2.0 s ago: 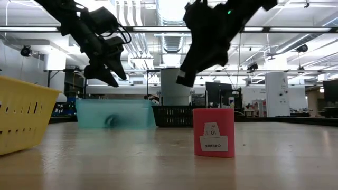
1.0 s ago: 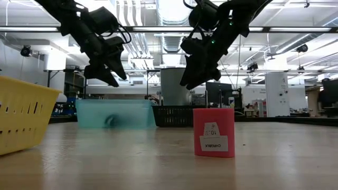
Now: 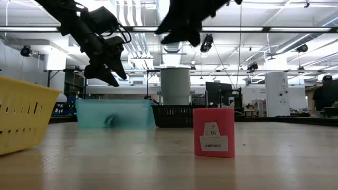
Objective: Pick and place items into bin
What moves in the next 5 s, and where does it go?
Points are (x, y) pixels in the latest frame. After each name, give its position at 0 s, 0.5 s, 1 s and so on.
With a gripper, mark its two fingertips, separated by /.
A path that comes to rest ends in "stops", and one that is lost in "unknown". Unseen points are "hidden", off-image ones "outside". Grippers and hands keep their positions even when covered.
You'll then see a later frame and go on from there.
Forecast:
pink charger block: (214, 132) (214, 132) (214, 132) (214, 132) (214, 132) (202, 115) (191, 97) (186, 78) hidden hidden hidden
robot's left gripper: (118, 85)/(124, 78) (118, 85)/(124, 78) (118, 85)/(124, 78) (117, 85)/(124, 78) (117, 85)/(124, 78) (118, 85)/(124, 79) (118, 85)/(124, 79) (118, 84)/(124, 77) (118, 84)/(124, 77) (131, 50)/(134, 42) outside
robot's right gripper: (157, 35)/(161, 43) outside/(173, 10) (200, 44)/(188, 70) (224, 99)/(199, 118) (222, 118)/(206, 128) (222, 117)/(216, 124) (204, 97)/(205, 99) (186, 74)/(190, 76) (185, 73)/(191, 78) (172, 49)/(177, 54) outside

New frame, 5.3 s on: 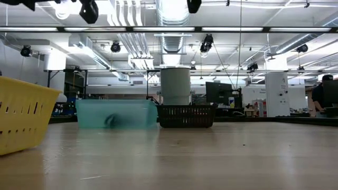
robot's left gripper: outside outside (83, 8)/(83, 8) (74, 2)/(74, 2) (69, 15)/(69, 15) (79, 32)/(79, 32) (78, 35)/(78, 35) (78, 45)/(78, 45) stops
robot's right gripper: outside outside outside (209, 4)/(209, 4) (248, 10)/(248, 10) (261, 17)/(261, 17) (266, 24)/(266, 24) (269, 33)/(269, 33) stops

